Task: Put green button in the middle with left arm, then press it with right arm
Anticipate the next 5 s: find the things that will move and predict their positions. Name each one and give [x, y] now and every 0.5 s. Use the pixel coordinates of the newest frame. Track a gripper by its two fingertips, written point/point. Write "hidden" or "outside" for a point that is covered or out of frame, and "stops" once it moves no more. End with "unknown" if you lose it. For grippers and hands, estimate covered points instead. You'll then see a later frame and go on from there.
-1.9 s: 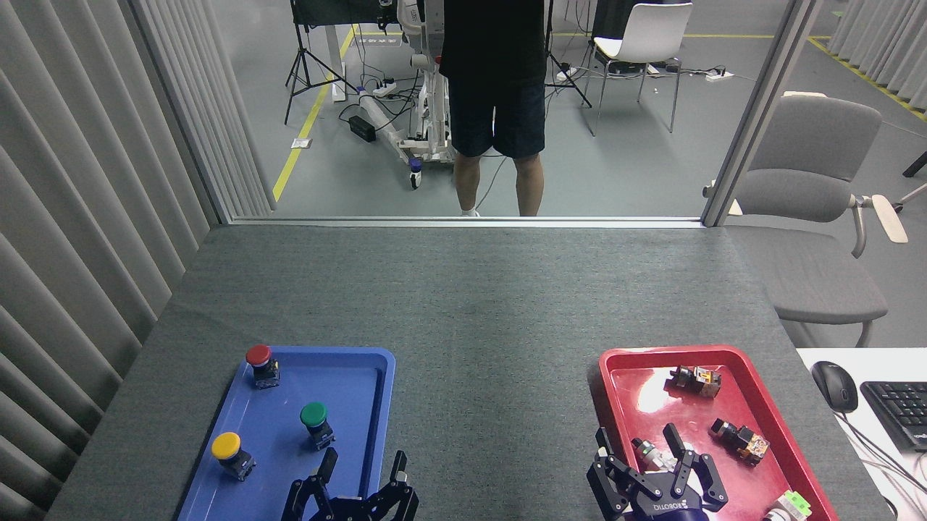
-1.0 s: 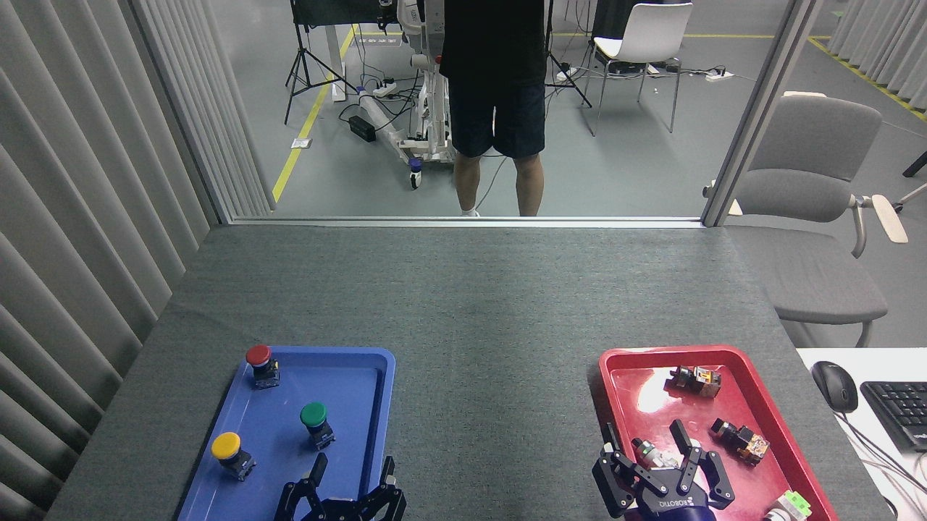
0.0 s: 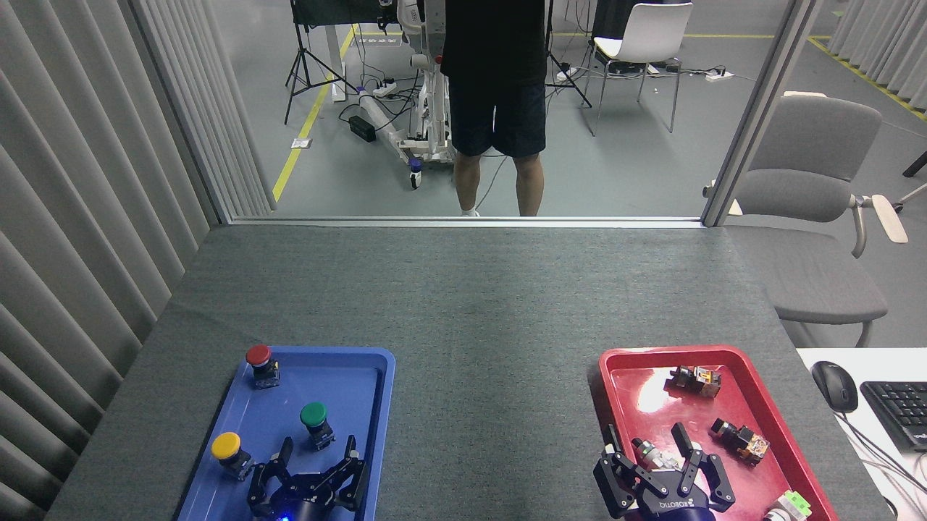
green push button: [317, 426] [317, 426] [318, 425] [321, 424] [324, 419] [331, 396] [451, 417] [485, 419] [483, 428] [484, 434] [484, 437]
robot's left gripper: [289, 436]/[347, 432] [293, 425]/[349, 422] [304, 423]/[359, 418] [311, 420]/[349, 414] [324, 416]/[334, 414] [337, 382]/[346, 381] [469, 395]/[474, 397] [491, 405]/[497, 407] [487, 419]/[496, 423] [471, 420]/[511, 433] [461, 420]/[511, 436]

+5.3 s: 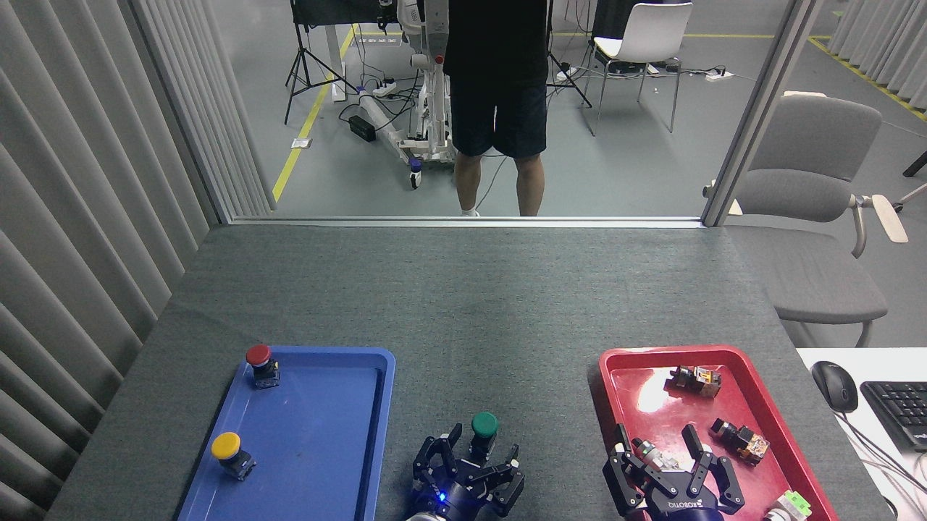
robot's left gripper: [463, 422]/[514, 439] [463, 439]/[517, 456] [383, 445]/[442, 462] [312, 423]/[372, 428] [306, 411]/[365, 413] [263, 399]/[322, 396] stops
robot's right gripper: [684, 425]/[620, 426] [679, 419]/[616, 421] [619, 396]/[601, 399] [527, 394]/[527, 394] [499, 400]/[499, 400] [490, 411]/[490, 411] [489, 421]/[489, 421] [488, 426]/[488, 426] [487, 415]/[487, 415] [530, 375]/[517, 379] [676, 365]/[617, 373]

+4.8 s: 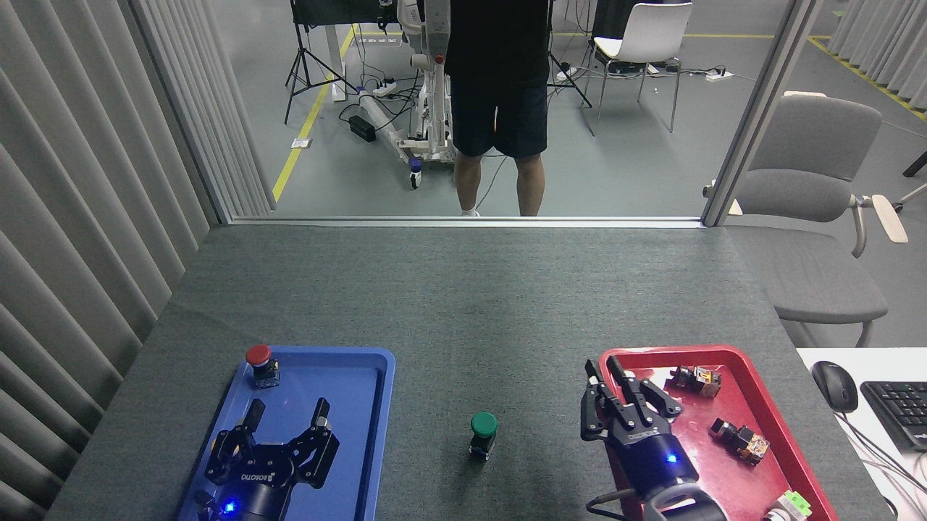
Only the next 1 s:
robot's right gripper: [630, 362]/[574, 374] [737, 380]/[678, 382] [746, 405]/[689, 405]

